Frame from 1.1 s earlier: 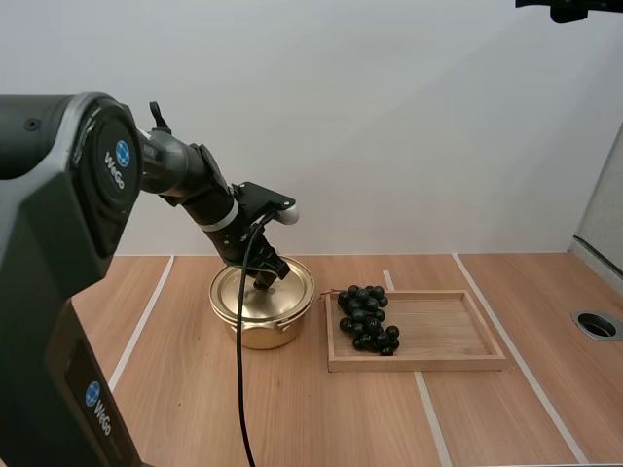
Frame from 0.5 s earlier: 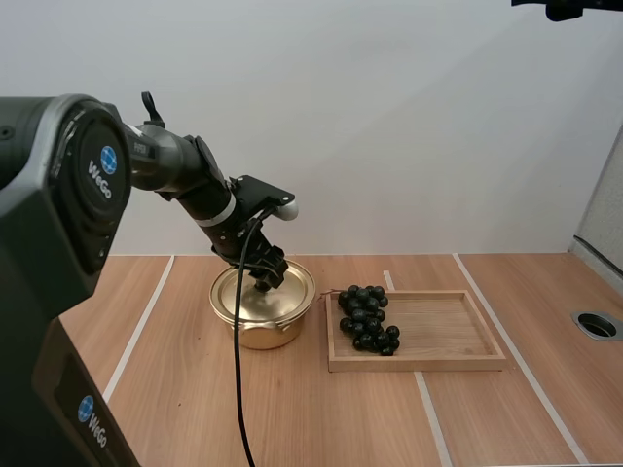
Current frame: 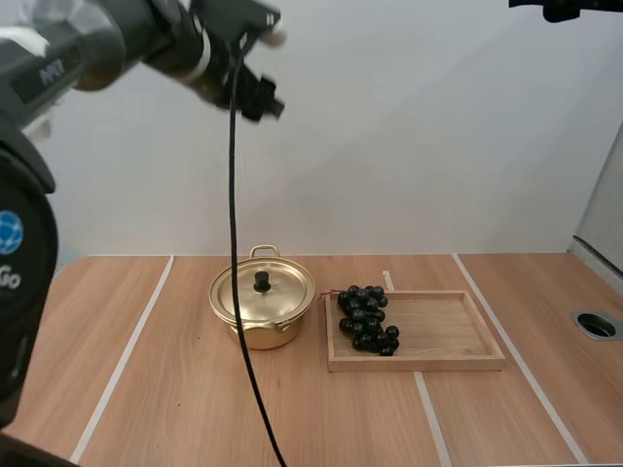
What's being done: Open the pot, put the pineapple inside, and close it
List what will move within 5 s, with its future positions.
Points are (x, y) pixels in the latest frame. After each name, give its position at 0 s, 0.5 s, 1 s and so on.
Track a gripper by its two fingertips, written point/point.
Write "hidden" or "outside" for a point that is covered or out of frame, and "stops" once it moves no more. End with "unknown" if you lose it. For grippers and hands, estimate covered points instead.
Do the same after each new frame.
robot's left gripper: (232, 88)/(273, 111) outside outside (57, 115)/(162, 127) (146, 250)/(216, 262) (156, 294)/(221, 303) (157, 301)/(222, 310) (160, 324)/(223, 328) (154, 331)/(216, 334) (160, 331)/(206, 334) (181, 332)/(181, 332)
robot's right gripper: outside (499, 9)/outside outside (439, 175)/(508, 165) (437, 258)/(504, 243) (453, 286)/(468, 282) (455, 293)/(455, 293) (432, 291)/(432, 291) (450, 312)/(450, 312) (439, 347)/(439, 347) (454, 344)/(454, 344)

